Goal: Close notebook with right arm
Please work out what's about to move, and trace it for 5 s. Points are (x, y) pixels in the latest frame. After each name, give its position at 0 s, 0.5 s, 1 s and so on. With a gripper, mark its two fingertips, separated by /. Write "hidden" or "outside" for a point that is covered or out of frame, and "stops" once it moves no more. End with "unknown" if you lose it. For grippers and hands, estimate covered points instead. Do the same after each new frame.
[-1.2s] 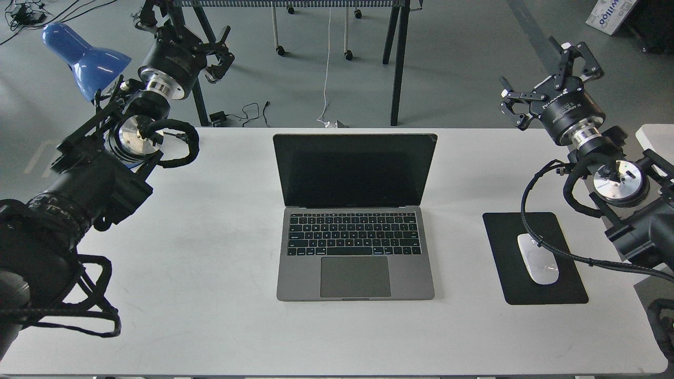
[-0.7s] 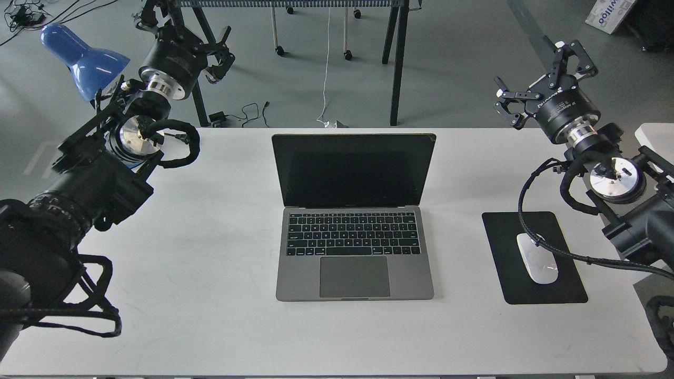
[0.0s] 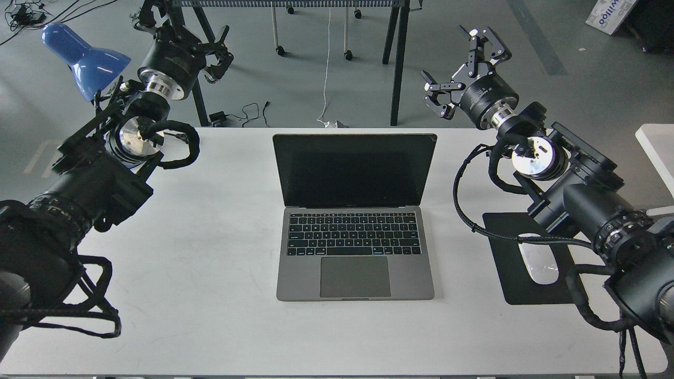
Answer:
grey laptop: (355, 217) (355, 219) (355, 227) (355, 238) (355, 249) stops
robot's right gripper: (457, 31)/(423, 72) (429, 55)/(405, 97) (404, 73)/(385, 117) (399, 100)/(383, 144) (389, 127)/(377, 171) (376, 175)/(370, 217) (382, 206)/(380, 246) (377, 224)/(379, 263) (382, 201)/(382, 241) (449, 89)/(427, 133) (569, 10)/(519, 48)

